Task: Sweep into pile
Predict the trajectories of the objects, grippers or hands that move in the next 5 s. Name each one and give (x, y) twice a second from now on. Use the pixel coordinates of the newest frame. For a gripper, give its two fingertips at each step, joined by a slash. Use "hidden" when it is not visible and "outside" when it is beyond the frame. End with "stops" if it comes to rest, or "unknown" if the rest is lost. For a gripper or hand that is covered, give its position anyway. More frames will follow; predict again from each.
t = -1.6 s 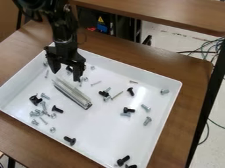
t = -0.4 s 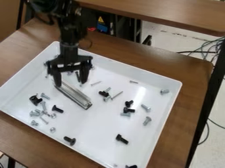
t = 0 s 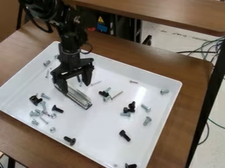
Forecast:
aluminium sweeper bar: (72, 93) (68, 92) (65, 91) (57, 91) (48, 84) (50, 74) (52, 68) (53, 66) (80, 80) (113, 98) (96, 92)
black socket head bolt: (124, 135) (123, 141) (121, 146) (120, 151) (122, 157) (123, 160) (121, 156) (120, 150) (120, 145) (122, 139) (122, 140)
short black countersunk screw: (132, 105) (130, 101) (129, 97) (128, 93) (129, 93) (127, 95) (128, 100) (129, 104) (129, 103) (141, 105) (146, 107)
black countersunk screw: (57, 109) (57, 109) (57, 109) (57, 109) (58, 106) (65, 102) (67, 101) (64, 102) (58, 106) (55, 112) (52, 112)
thin black screw: (78, 76) (78, 76) (78, 76) (78, 76) (78, 76) (78, 76) (78, 76) (78, 76) hidden (83, 81) (83, 81)
black T-slot nut: hidden hidden hidden (63, 59) (63, 59) hidden hidden hidden hidden (91, 70) (91, 70)
short black socket bolt: (129, 110) (129, 110) (129, 110) (129, 110) (129, 110) (129, 110) (129, 110) (129, 110) (129, 110) (131, 113) (133, 116)
thin silver screw: (96, 83) (96, 83) (96, 83) (96, 83) (96, 83) (96, 83) (96, 83) (96, 83) hidden (101, 94) (106, 95)
black robot gripper: (65, 94)/(87, 86) (62, 96)/(81, 88) (60, 97)/(76, 91) (53, 101)/(67, 94) (46, 96)/(59, 89) (47, 85)/(60, 82) (44, 77)/(57, 77) (42, 72)/(54, 76) (67, 86)/(77, 93) (98, 101)/(108, 111) (81, 96)/(92, 106)

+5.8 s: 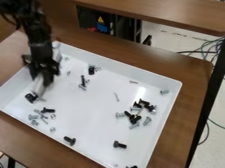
aluminium sweeper bar: (47, 71) (30, 62) (35, 74) (34, 79) (38, 88) (65, 91) (108, 106) (126, 124) (86, 126) (53, 104) (44, 83)
black socket head bolt: (120, 145) (120, 150) (121, 157) (123, 160) (122, 158) (120, 154) (120, 153) (119, 154) (114, 160) (111, 160) (111, 160)
short black countersunk screw: (149, 108) (149, 108) (149, 108) (149, 108) (149, 108) (149, 108) (153, 108) (161, 108) stops
black countersunk screw: (48, 110) (48, 113) (47, 113) (47, 113) (49, 114) (53, 116) (56, 122) (56, 122) (56, 122) hidden hidden
black countersunk screw: (70, 141) (70, 141) (70, 141) (70, 141) (70, 141) (70, 141) (70, 141) (70, 141) (70, 141) (46, 127) (41, 125)
thin black screw: (83, 81) (83, 81) (83, 81) (83, 81) (83, 81) (83, 81) hidden (78, 90) hidden (60, 93) (58, 86)
black T-slot nut: (30, 98) (30, 98) (30, 98) (29, 99) (35, 106) (59, 114) (87, 128) (89, 134) (73, 133) (63, 130) (61, 129)
short black socket bolt: (136, 120) (136, 120) (136, 120) (136, 120) (136, 120) (136, 120) (140, 124) (148, 133) stops
thin silver screw: (117, 97) (114, 97) (108, 97) (101, 94) (99, 88) (100, 83) hidden (101, 82) (100, 82) (99, 87) (99, 91)
silver round head bolt: (147, 121) (147, 121) (147, 121) (147, 121) (147, 121) (147, 121) (150, 122) (156, 124) stops
black robot gripper: (34, 80)/(46, 87) (18, 69)/(29, 75) (23, 79)/(33, 87) (21, 83)/(31, 92) (23, 93)/(34, 103) (52, 96)/(63, 106) (94, 111)/(106, 121) (112, 130)/(126, 139) (73, 132)/(90, 138) (43, 112)/(59, 114) (36, 93)/(51, 93)

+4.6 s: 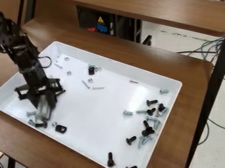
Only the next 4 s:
aluminium sweeper bar: (46, 99) (46, 80) (57, 66) (80, 74) (119, 89) (132, 106) (120, 119) (109, 109) (98, 100)
short black countersunk screw: (161, 107) (161, 107) (161, 107) (161, 107) (162, 107) (161, 109) (160, 113) stops
black countersunk screw: hidden hidden hidden hidden (62, 66) (59, 67) (54, 67) hidden hidden
thin black screw: (60, 93) (60, 84) (69, 72) hidden hidden hidden (141, 127) (139, 127) (137, 127)
black T-slot nut: (91, 70) (91, 70) (91, 70) hidden hidden (157, 114) stops
short black socket bolt: (148, 133) (148, 133) (148, 133) (148, 133) (148, 133) (145, 140) (140, 151) stops
thin silver screw: (98, 88) (99, 92) (101, 94) hidden hidden hidden hidden hidden (129, 126)
silver round head bolt: (156, 124) (156, 124) (156, 124) (156, 124) (156, 124) (153, 131) (148, 143) stops
black robot gripper: (37, 108)/(52, 109) (38, 90)/(52, 90) (48, 72)/(60, 76) (68, 78)/(78, 86) (105, 93)/(114, 103) (117, 108)/(127, 119) (105, 120)/(116, 132) (91, 117)/(106, 126) (77, 114)/(96, 120)

